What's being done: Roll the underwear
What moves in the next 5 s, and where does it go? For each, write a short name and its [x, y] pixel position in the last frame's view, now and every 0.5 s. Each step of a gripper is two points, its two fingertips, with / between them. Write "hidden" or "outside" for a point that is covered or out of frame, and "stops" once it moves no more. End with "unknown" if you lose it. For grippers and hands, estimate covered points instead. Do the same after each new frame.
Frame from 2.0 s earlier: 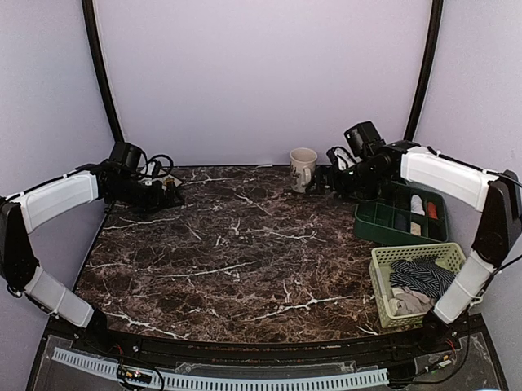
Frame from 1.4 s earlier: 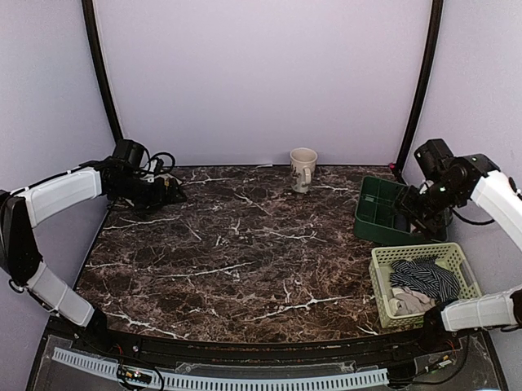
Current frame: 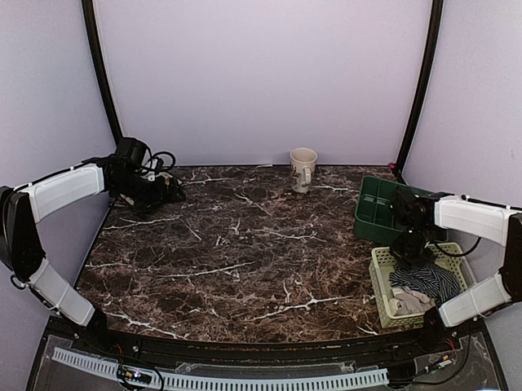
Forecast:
navy striped underwear: [424, 278] [421, 254] [386, 203] [277, 189] [246, 238] [245, 253] [245, 253] [245, 253] [252, 237] [265, 215] [261, 252]
robot's left gripper: [161, 206]/[185, 198] [161, 202]/[186, 194] [161, 200]/[186, 192] [154, 192]/[177, 180] [148, 192]/[171, 180] [164, 221]/[179, 214] [171, 256]/[182, 249] [186, 267]/[194, 262] [192, 252]/[192, 252] [179, 205]/[182, 204] [170, 225]/[182, 219]
robot's right gripper: [405, 266]/[405, 266] [415, 227]/[415, 228] [398, 160]/[398, 160] [273, 135]/[273, 135] [282, 199]/[298, 206] [256, 224]/[273, 223] [232, 221]/[250, 217] [241, 236]/[257, 231] [262, 216]/[262, 216] [251, 164]/[252, 164] [259, 267]/[271, 258]

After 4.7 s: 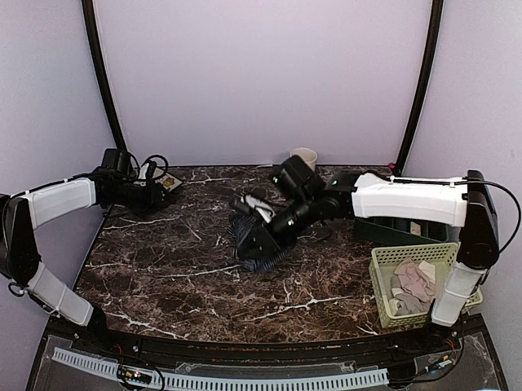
navy striped underwear: [261, 239] [261, 264] [261, 276] [260, 273] [259, 270] [259, 270] [259, 271] [249, 281] [237, 293] [235, 296] [232, 293]
robot's left gripper: [168, 205]/[177, 201] [174, 233]/[186, 227] [175, 237]/[187, 231] [171, 237]/[184, 231] [165, 230]/[177, 223] [217, 245]/[230, 247] [252, 256]/[265, 261] [221, 262]/[221, 262] [179, 261]/[180, 261] [180, 260]/[181, 260] [183, 258]/[183, 258]
robot's right gripper: [241, 256]/[245, 253] [261, 228]/[274, 226] [252, 262]/[266, 259] [220, 238]/[220, 238] [215, 230]/[224, 238] [263, 228]/[265, 229] [272, 241]/[273, 241] [284, 252]/[284, 252] [282, 301]/[285, 300] [282, 254]/[288, 253] [277, 260]/[278, 260]

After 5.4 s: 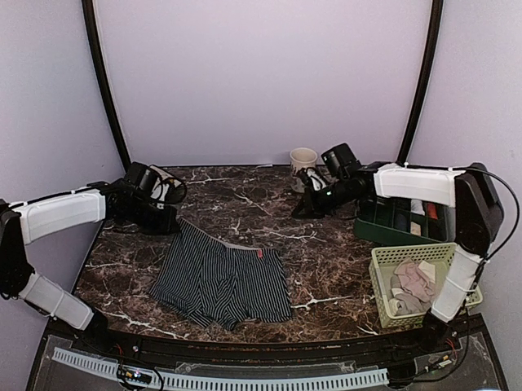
navy striped underwear: [221, 279] [213, 260] [213, 260] [222, 246] [229, 175] [232, 231] [233, 254] [235, 265] [241, 264] [247, 263] [251, 262]
robot's left gripper: [179, 229]/[179, 229] [183, 208]/[183, 208] [181, 208]/[181, 208] [177, 205]/[177, 205] [175, 161]/[175, 161] [168, 188]/[169, 188] [169, 202]/[185, 202] [175, 259]/[186, 260] [193, 253]/[198, 253] [214, 222]/[225, 224] [235, 277]/[243, 281]
robot's right gripper: [292, 216]/[292, 216] [271, 231]/[282, 233] [253, 241]/[264, 246] [262, 220]/[263, 220] [284, 146]/[284, 146] [289, 191]/[289, 191] [283, 213]/[299, 216] [251, 244]/[259, 244] [273, 252]/[278, 251] [274, 267]/[280, 267] [280, 258]/[284, 256]

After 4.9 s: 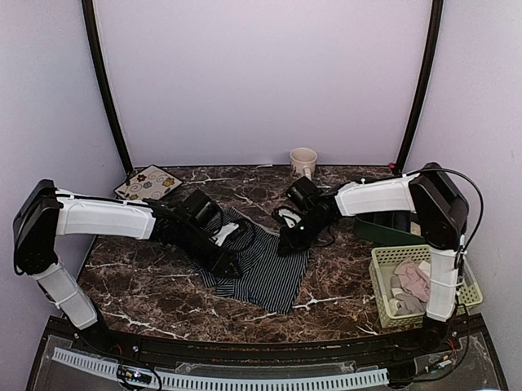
navy striped underwear: [251, 261] [250, 265] [243, 274] [243, 274] [243, 274] [243, 274] [243, 273] [243, 266] [245, 258] [245, 263] [245, 263]
robot's left gripper: [233, 273]/[241, 276] [220, 283]/[227, 286] [205, 254]/[216, 258] [200, 219]/[212, 219] [208, 206]/[219, 205] [213, 214]/[222, 212] [221, 218]/[226, 216] [225, 208]/[225, 208] [223, 195]/[223, 195] [214, 232]/[214, 232] [214, 205]/[215, 205]
robot's right gripper: [279, 255]/[283, 253] [286, 278]/[289, 277] [257, 267]/[261, 266] [272, 229]/[283, 227] [280, 224]/[291, 223] [283, 226]/[285, 226] [284, 224]/[284, 224] [284, 221]/[284, 221] [283, 201]/[283, 201] [283, 236]/[284, 236] [281, 198]/[281, 198]

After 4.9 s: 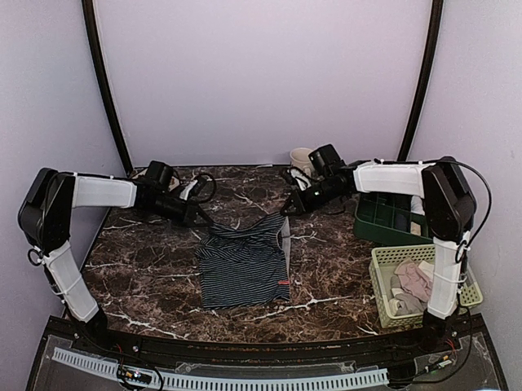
navy striped underwear: [245, 263] [245, 261] [245, 259] [245, 263] [245, 272] stops
robot's left gripper: [212, 223]/[212, 223] [215, 203]/[215, 203] [211, 212]/[211, 212] [208, 220]/[208, 220] [204, 255]/[204, 256] [197, 261]/[201, 265] [189, 249]/[195, 264] [203, 272]/[205, 287] [209, 276]/[210, 279] [212, 276]/[214, 285] [212, 273]/[212, 274]
robot's right gripper: [282, 212]/[282, 212] [287, 214]/[288, 214] [275, 210]/[275, 210] [277, 211]/[277, 211] [280, 253]/[280, 252] [284, 276]/[285, 268] [275, 271]/[278, 259] [277, 275]/[278, 271] [281, 272]/[281, 272] [283, 270]/[283, 270] [284, 258]/[284, 258]

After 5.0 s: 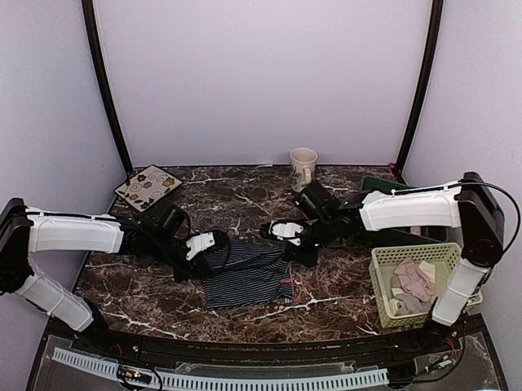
robot's left gripper: [212, 273]/[212, 274] [216, 284]/[216, 285] [211, 287]/[211, 287] [205, 283]/[206, 296] [206, 279]/[207, 291] [213, 295]/[214, 304] [206, 291]/[206, 303] [213, 286]/[214, 305] [212, 294]/[212, 307] [210, 295]/[210, 304] [211, 301]/[210, 309]
robot's right gripper: [284, 258]/[284, 258] [294, 284]/[294, 283] [290, 286]/[290, 285] [289, 305]/[289, 287] [279, 268]/[287, 255] [280, 296]/[284, 291] [285, 300]/[288, 294] [286, 300]/[290, 293] [289, 305]/[291, 301] [289, 303]/[293, 296] [293, 309]/[296, 301]

